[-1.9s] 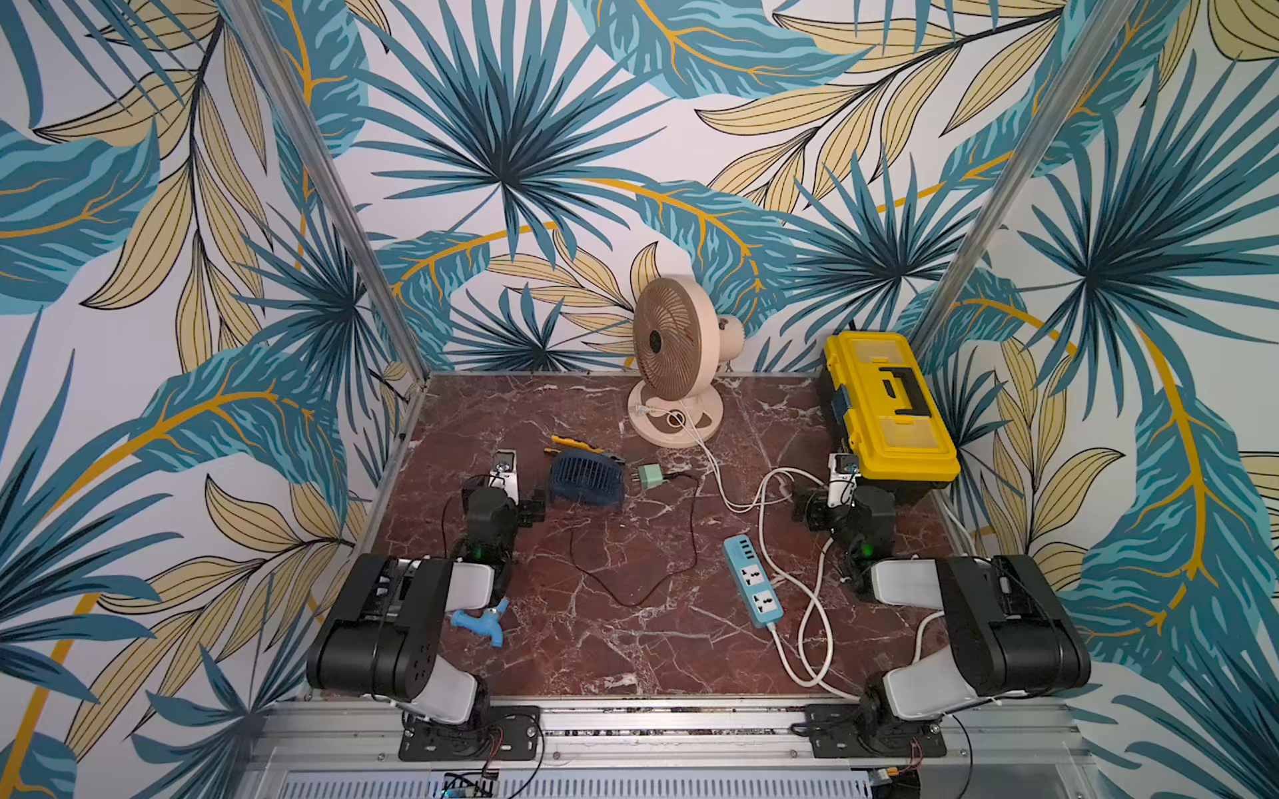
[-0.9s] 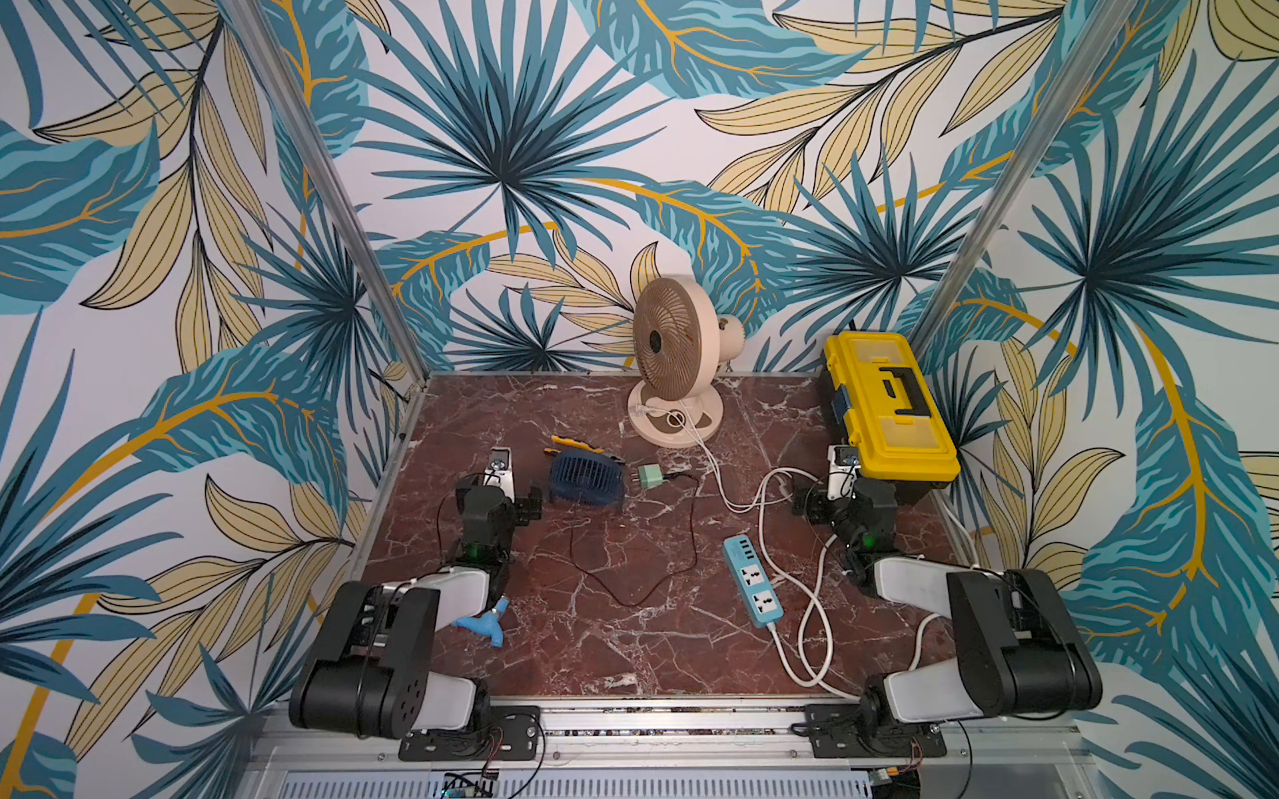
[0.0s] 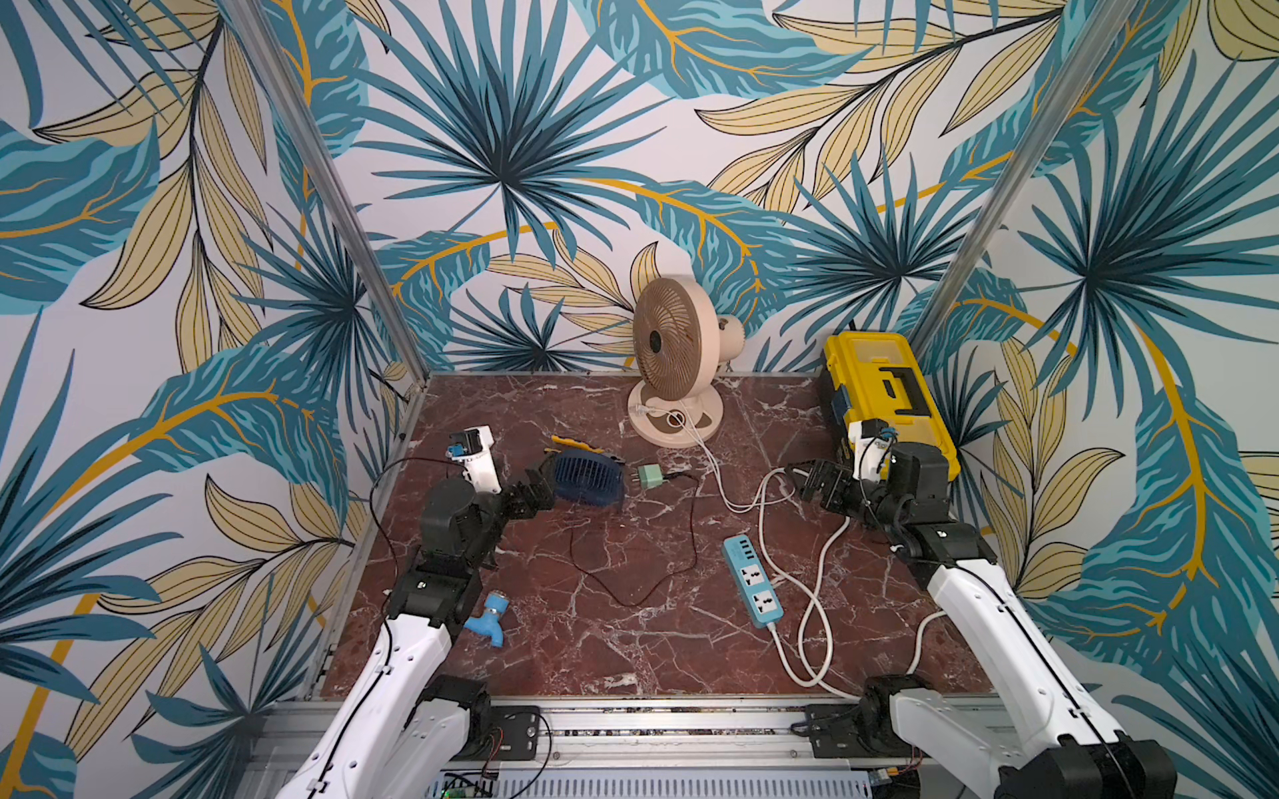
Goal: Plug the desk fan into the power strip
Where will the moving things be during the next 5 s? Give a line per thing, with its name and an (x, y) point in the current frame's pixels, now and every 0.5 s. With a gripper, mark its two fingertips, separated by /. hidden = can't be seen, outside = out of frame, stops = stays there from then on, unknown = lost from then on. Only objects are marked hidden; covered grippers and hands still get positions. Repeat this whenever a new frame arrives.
small dark blue desk fan: (586, 479) (586, 479) (586, 479) (562, 476) (528, 471) (510, 474) (500, 475) stops
left gripper: (480, 463)/(552, 475) (508, 479)/(552, 483) (502, 487)/(544, 482) (498, 489)/(538, 481) (496, 489)/(534, 479) (496, 489)/(535, 479) (500, 489)/(541, 482) (532, 494)/(571, 493) (589, 502)/(623, 506) (614, 505)/(643, 512) (630, 499)/(657, 506)
right gripper: (785, 469)/(831, 459) (731, 463)/(767, 455) (655, 463)/(685, 452) (602, 461)/(628, 450) (562, 457)/(583, 447) (545, 460)/(567, 447) (571, 479)/(592, 465) (662, 529)/(685, 516) (718, 564)/(749, 557) stops

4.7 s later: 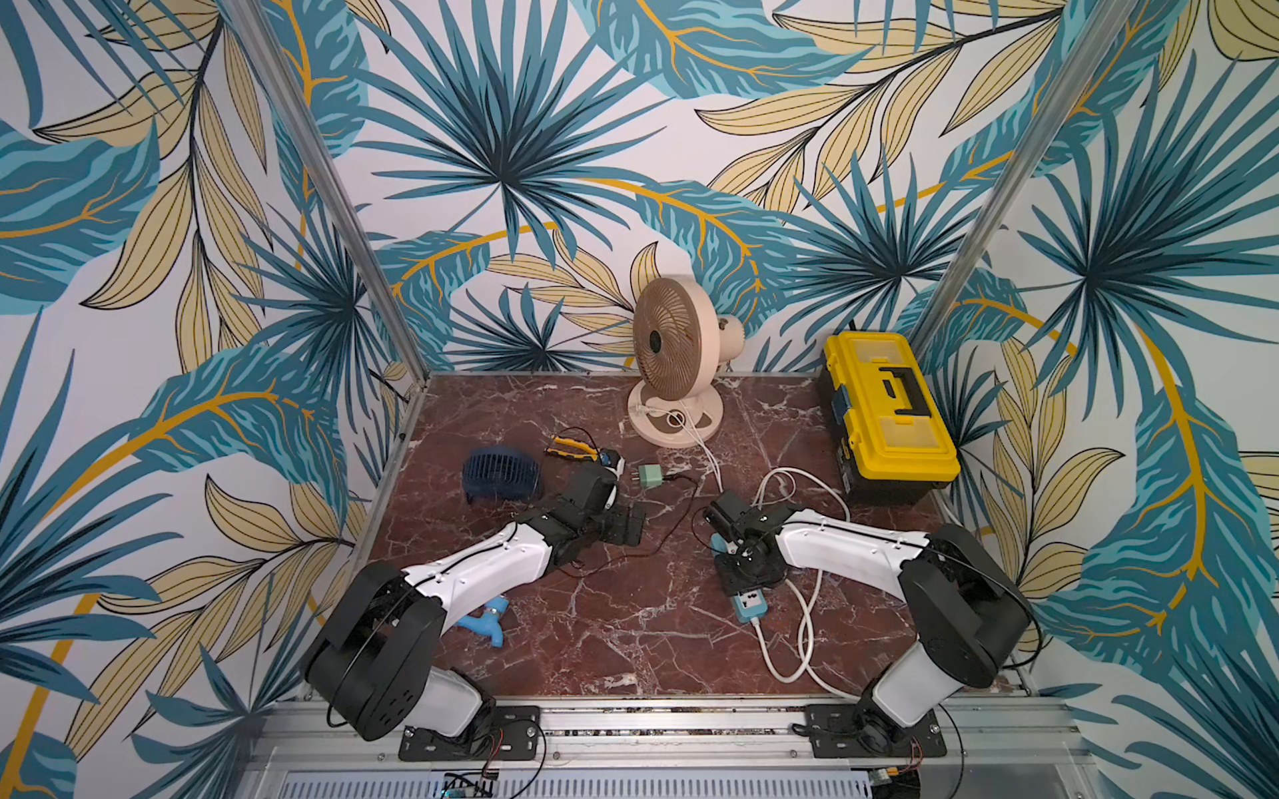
green plug adapter: (649, 475) (649, 475) (649, 475) (649, 475) (647, 475) (621, 477) (608, 496) (596, 515) (608, 541) (612, 538) (614, 531)
light blue power strip: (737, 573) (736, 565) (734, 557) (735, 553) (715, 541) (679, 509) (674, 507) stops
left gripper: (616, 505)/(643, 513) (639, 494)/(666, 501) (663, 484)/(689, 488) (674, 479)/(693, 485) (639, 471)/(649, 475) (582, 481)/(592, 485) (577, 485)/(587, 488) (572, 489)/(582, 491) (579, 474)/(587, 478) (588, 476)/(596, 480) (594, 476)/(602, 480)
right gripper: (721, 573)/(753, 567) (721, 566)/(751, 560) (720, 559)/(748, 553) (721, 555)/(749, 549) (701, 543)/(729, 537) (665, 511)/(693, 505) (655, 512)/(685, 505) (646, 513)/(677, 505) (627, 527)/(655, 522) (615, 537)/(642, 534) (606, 545)/(632, 540)

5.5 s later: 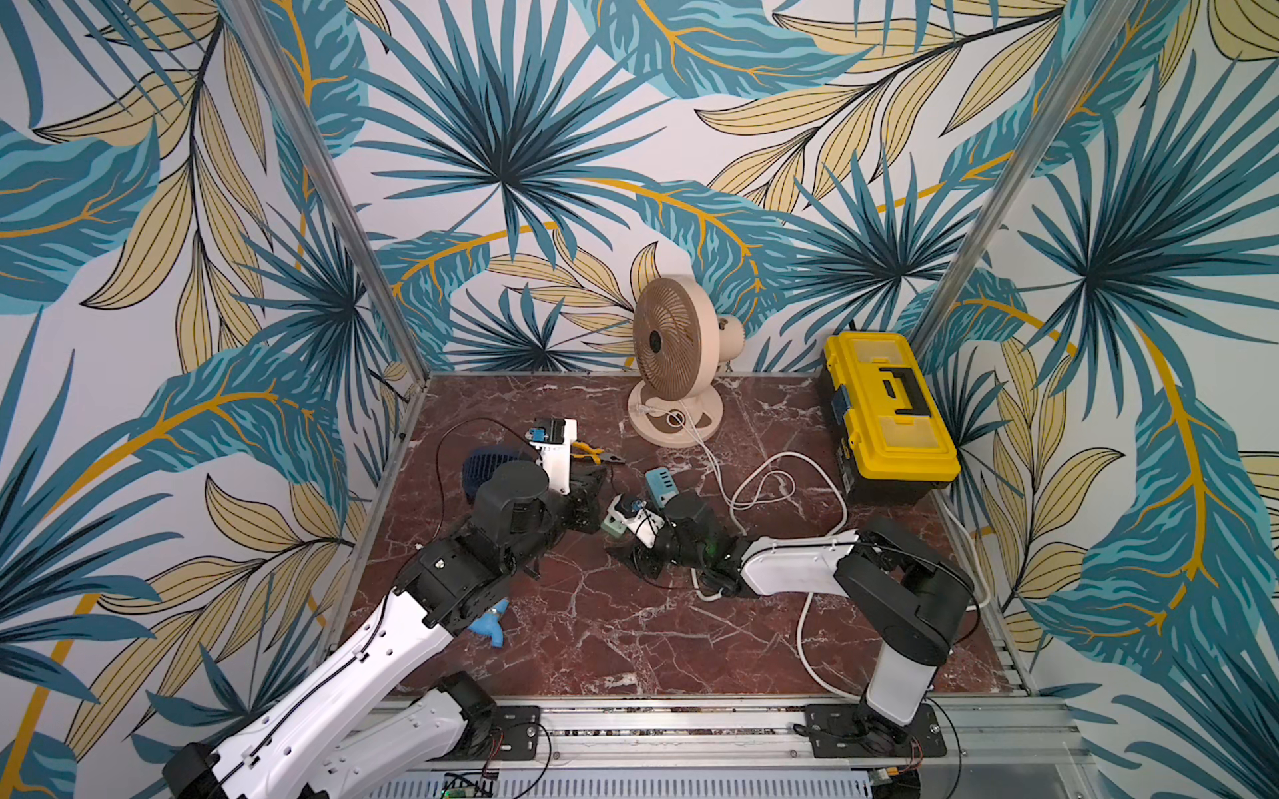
light blue power strip: (669, 505) (669, 505) (669, 505) (669, 505) (669, 505) (669, 505) (669, 505) (669, 505) (665, 501) (649, 497) (637, 499)
left gripper: (594, 473)/(604, 477) (596, 471)/(605, 475) (594, 467)/(610, 471) (582, 481)/(608, 476) (574, 495)/(597, 485) stops
right gripper: (608, 543)/(630, 531) (610, 535)/(626, 525) (611, 535)/(627, 525) (632, 515)/(648, 508) (658, 501)/(674, 497) (661, 500)/(677, 496) (661, 503)/(677, 499) (659, 503)/(675, 499) (655, 501)/(671, 497) (639, 495)/(655, 491) (626, 497)/(643, 493)

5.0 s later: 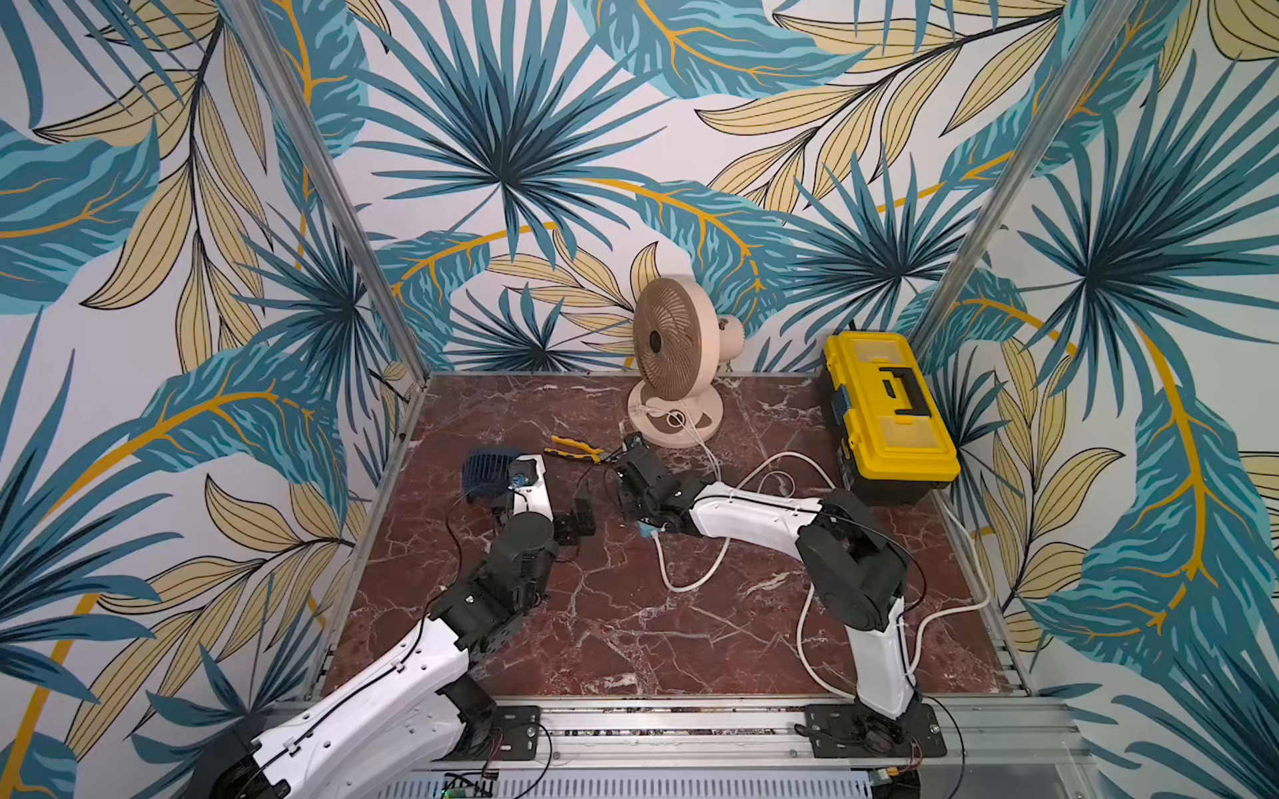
left gripper: (570, 493)/(589, 483) (570, 493)/(589, 483) (570, 493)/(591, 485) (577, 497)/(600, 491) (589, 502)/(613, 501) (581, 501)/(604, 500) (573, 498)/(594, 495) stops
right gripper: (626, 497)/(643, 493) (621, 499)/(647, 493) (630, 519)/(658, 510) (655, 523)/(683, 512) (703, 510)/(729, 501) (711, 502)/(735, 493) (701, 471)/(723, 465) (702, 455)/(719, 451) stops

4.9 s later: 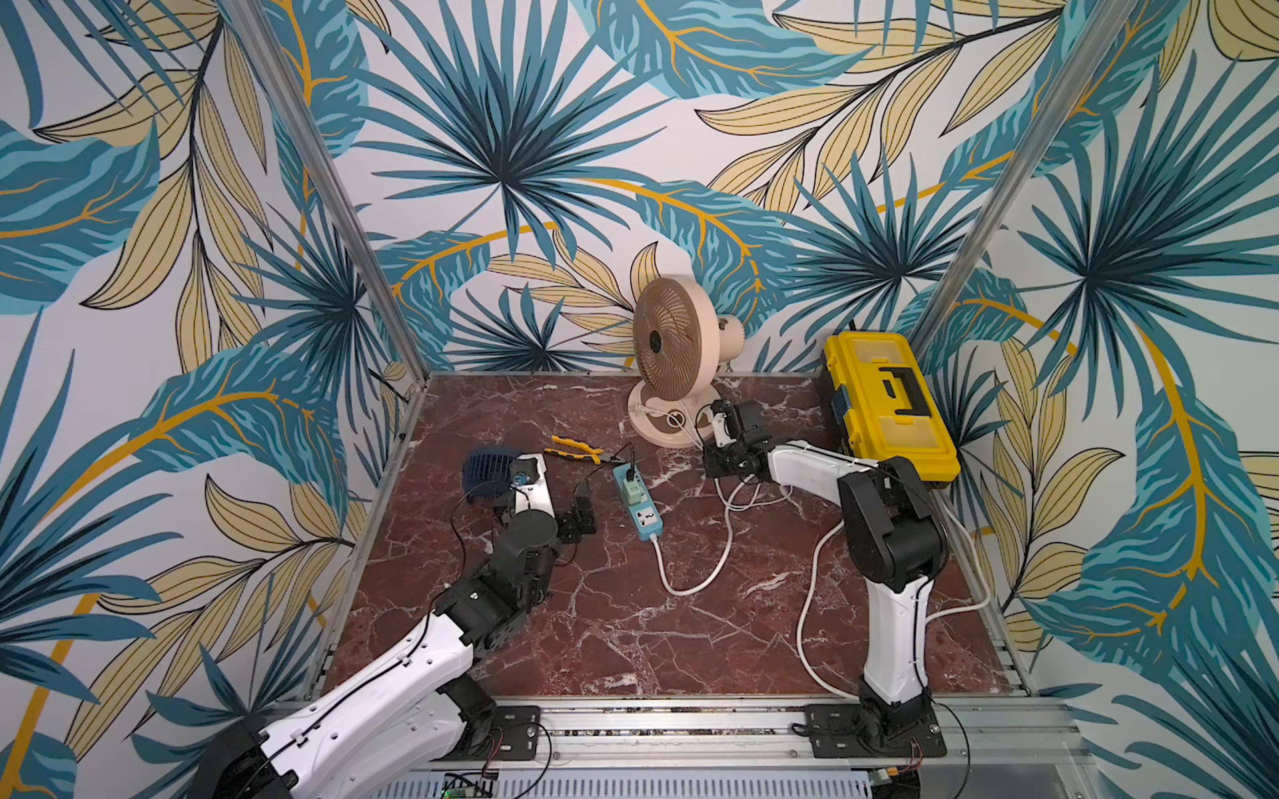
white plug of the beige fan: (658, 409) (658, 409) (666, 416) (699, 457) (683, 463) (681, 461) hidden hidden hidden (677, 465) (675, 461)
left gripper: (570, 497)/(589, 493) (570, 497)/(589, 493) (574, 500)/(593, 497) (594, 513)/(614, 513) (647, 481)/(669, 477) (675, 475)/(699, 473) (678, 465)/(697, 463) (681, 455)/(695, 452) (683, 439)/(693, 435) (677, 433)/(687, 431) (677, 429)/(687, 427)
right gripper: (705, 457)/(715, 453) (709, 456)/(717, 452) (720, 446)/(728, 442) (733, 439)/(741, 435) (737, 443)/(745, 439) (729, 453)/(737, 449) (729, 453)/(737, 449) (729, 453)/(737, 448) (729, 453)/(741, 445) (741, 463)/(765, 455) (701, 473)/(727, 465)

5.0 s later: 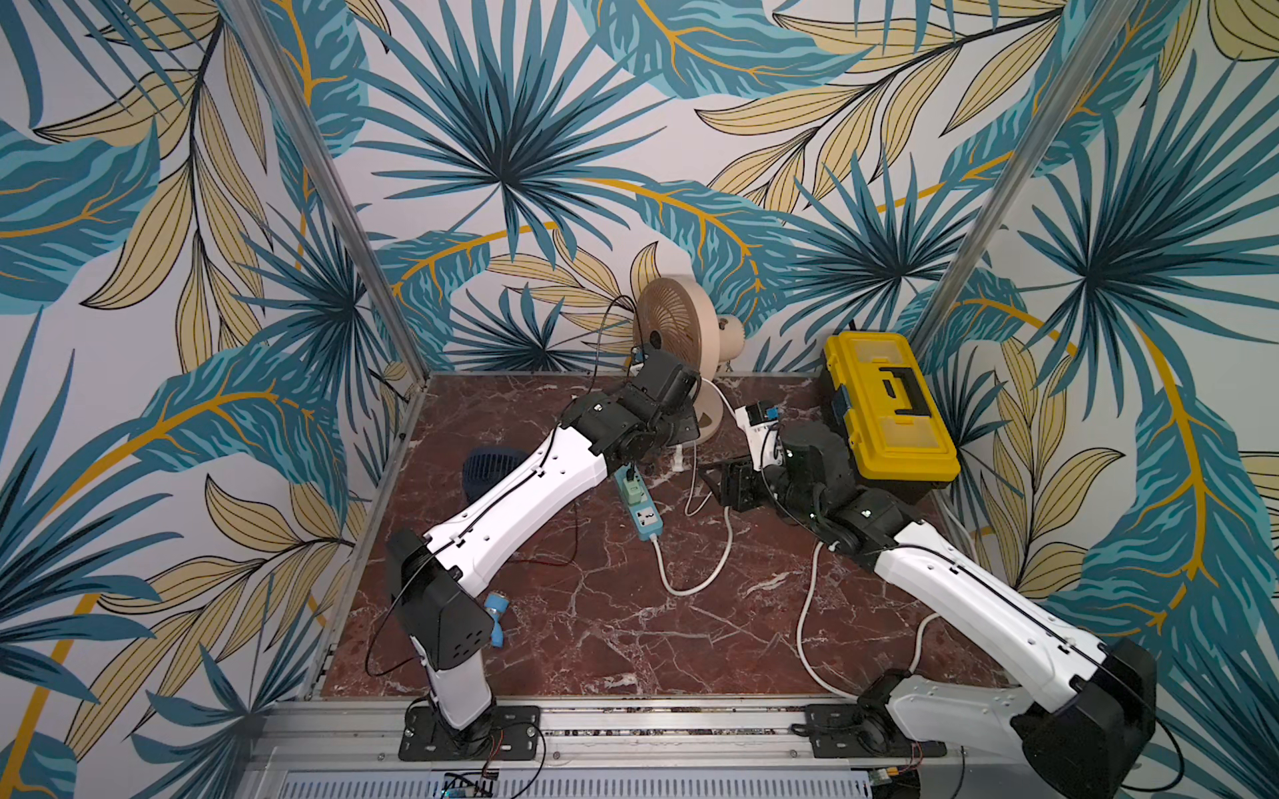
left gripper: (677, 429)/(687, 427) (677, 431)/(687, 429) (677, 431)/(687, 429) (676, 431)/(689, 429) (669, 431)/(691, 428) (655, 428)/(681, 424) (595, 463)/(619, 462) (564, 501)/(588, 499) (556, 497)/(580, 493) (548, 492)/(572, 487) (540, 487)/(564, 481)
right gripper: (701, 473)/(727, 465) (671, 472)/(694, 463) (669, 466)/(688, 460) (668, 469)/(681, 463) (674, 466)/(684, 460) (695, 449)/(706, 443) (707, 439)/(717, 434) (689, 461)/(699, 455) (673, 481)/(683, 475) (656, 500)/(667, 494) (639, 519)/(652, 513)

